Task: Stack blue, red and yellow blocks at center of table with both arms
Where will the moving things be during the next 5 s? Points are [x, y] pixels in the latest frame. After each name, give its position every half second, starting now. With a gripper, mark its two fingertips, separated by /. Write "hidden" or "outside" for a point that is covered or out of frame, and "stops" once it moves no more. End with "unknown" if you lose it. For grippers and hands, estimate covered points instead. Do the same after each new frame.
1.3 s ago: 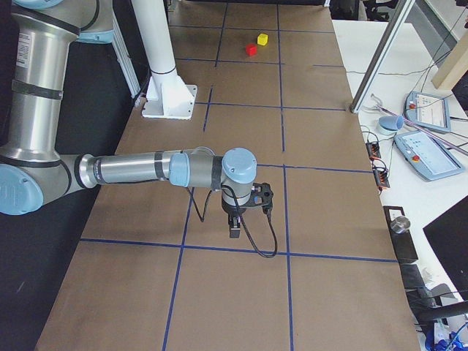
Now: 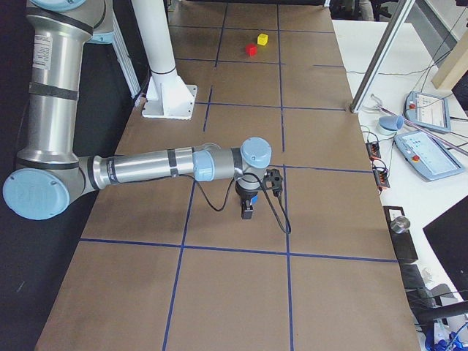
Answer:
blue block: [250, 198] [250, 198] [250, 198] [250, 198] [250, 198] [250, 198] [250, 198] [259, 171] [267, 144] [264, 119] [259, 102]
robot's right gripper: [242, 192]/[244, 214] [253, 183]/[249, 202] [254, 185]/[246, 202] [254, 183]/[245, 200] [251, 184]/[241, 200] [250, 187]/[241, 202] [251, 188]/[242, 203] [252, 189]/[247, 198] [270, 147]/[266, 156] [261, 110]/[258, 119] [259, 96]/[257, 103]

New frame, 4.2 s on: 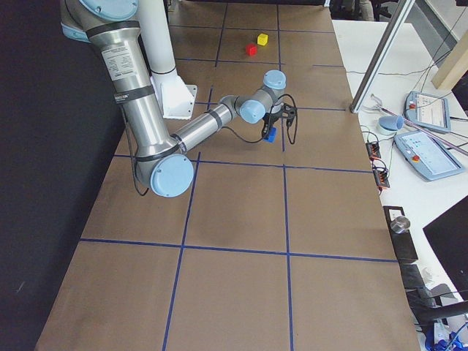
blue block: [270, 135] [262, 111] [259, 101] [259, 99] [258, 101] stops
robot's left gripper: outside outside outside outside outside outside [255, 4]/[253, 9] [250, 22]/[251, 28] [246, 32]/[252, 39] [246, 37]/[253, 43] [246, 41]/[253, 47]
robot's right gripper: [269, 130]/[266, 139] [258, 104]/[256, 112] [259, 94]/[257, 102] [258, 96]/[257, 102] [257, 98]/[256, 105] [259, 91]/[258, 103] [266, 82]/[265, 96] [267, 92]/[266, 107] [265, 99]/[265, 114] [268, 98]/[267, 113] [269, 100]/[268, 116]

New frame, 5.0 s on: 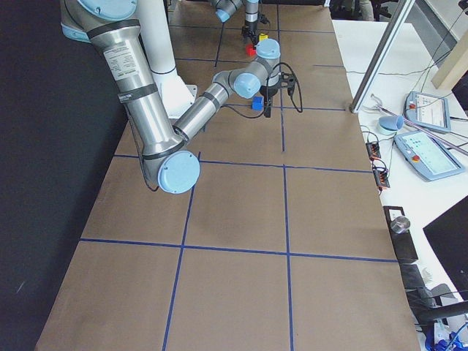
red block: [251, 50] [252, 55] [252, 60] [253, 65] hidden hidden hidden hidden hidden hidden hidden
robot's left gripper: [246, 41]/[253, 47] [247, 44]/[255, 50] [251, 49]/[256, 53] [251, 64]/[255, 67] [249, 79]/[250, 84] [254, 87]/[254, 93] [258, 91]/[257, 97] [258, 91]/[258, 97] [259, 91]/[259, 97] [259, 89]/[259, 98] [262, 81]/[262, 91]
robot's right gripper: [269, 100]/[268, 116] [269, 100]/[268, 116] [268, 99]/[267, 116] [270, 112]/[270, 130] [271, 125]/[272, 143] [270, 126]/[271, 145] stops

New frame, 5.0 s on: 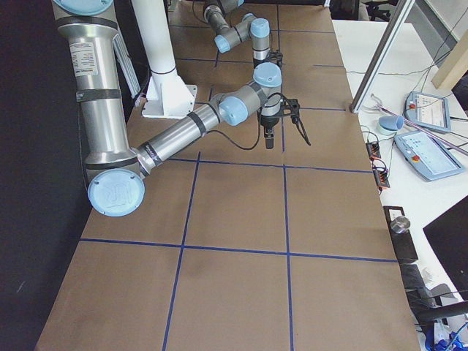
yellow block: hidden hidden [263, 39] [263, 39] [263, 39] [263, 39] [263, 39] [264, 40] [265, 41] [265, 46] [260, 60]
robot's left gripper: [262, 81]/[262, 91] [269, 57]/[266, 66] [271, 35]/[266, 42] [268, 23]/[263, 30] [266, 24]/[262, 31] [266, 28]/[262, 35] [263, 33]/[259, 40] [264, 35]/[259, 41] [264, 37]/[261, 41] [268, 43]/[266, 47] [257, 60]/[256, 64]

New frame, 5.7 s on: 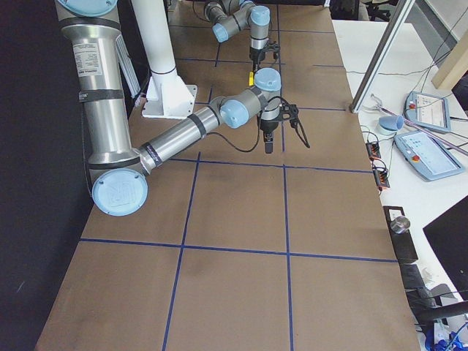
yellow block: [254, 78] hidden hidden hidden hidden hidden hidden [260, 88] stops
robot's left gripper: [255, 76]/[254, 82] [258, 80]/[257, 86] [260, 83]/[259, 89] [260, 83]/[260, 89] [261, 83]/[260, 90] [261, 79]/[260, 89] [266, 64]/[266, 73] [264, 37]/[261, 44] [266, 10]/[260, 16] outside outside
robot's right gripper: [267, 134]/[269, 152] [267, 134]/[269, 152] [267, 134]/[269, 152] [267, 134]/[269, 152] [267, 134]/[269, 152] [268, 135]/[269, 153] [269, 137]/[269, 155] [269, 152]/[271, 171] [257, 183]/[261, 204] [244, 210]/[249, 234] [236, 209]/[241, 233]

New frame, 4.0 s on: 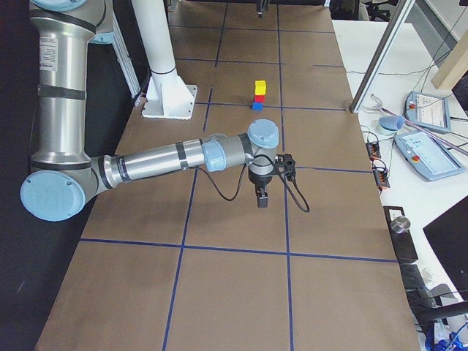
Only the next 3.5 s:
robot's left gripper: [266, 10]/[260, 16] outside outside outside stops
robot's right gripper: [257, 183]/[261, 204] [244, 210]/[249, 234] [236, 209]/[241, 233] [242, 210]/[248, 234] [248, 211]/[254, 235] [244, 211]/[250, 235] stops

